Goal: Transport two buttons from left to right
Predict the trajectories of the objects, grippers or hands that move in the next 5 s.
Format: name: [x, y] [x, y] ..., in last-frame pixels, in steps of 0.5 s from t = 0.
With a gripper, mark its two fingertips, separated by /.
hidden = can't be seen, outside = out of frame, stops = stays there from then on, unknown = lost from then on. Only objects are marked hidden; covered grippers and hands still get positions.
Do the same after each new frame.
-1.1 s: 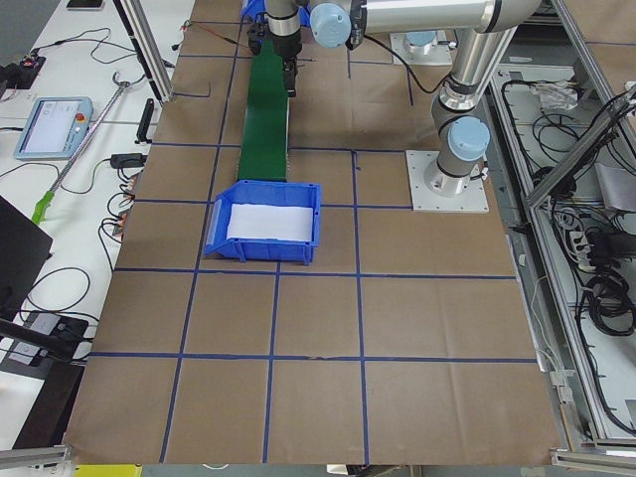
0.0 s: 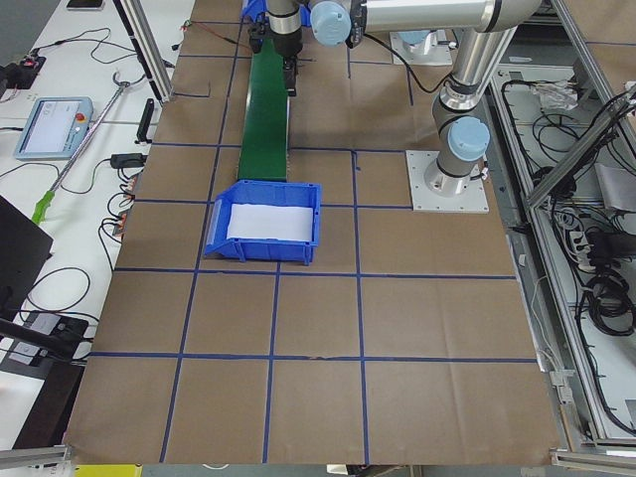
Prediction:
robot's right gripper: outside [276, 2]/outside outside outside outside outside outside stops

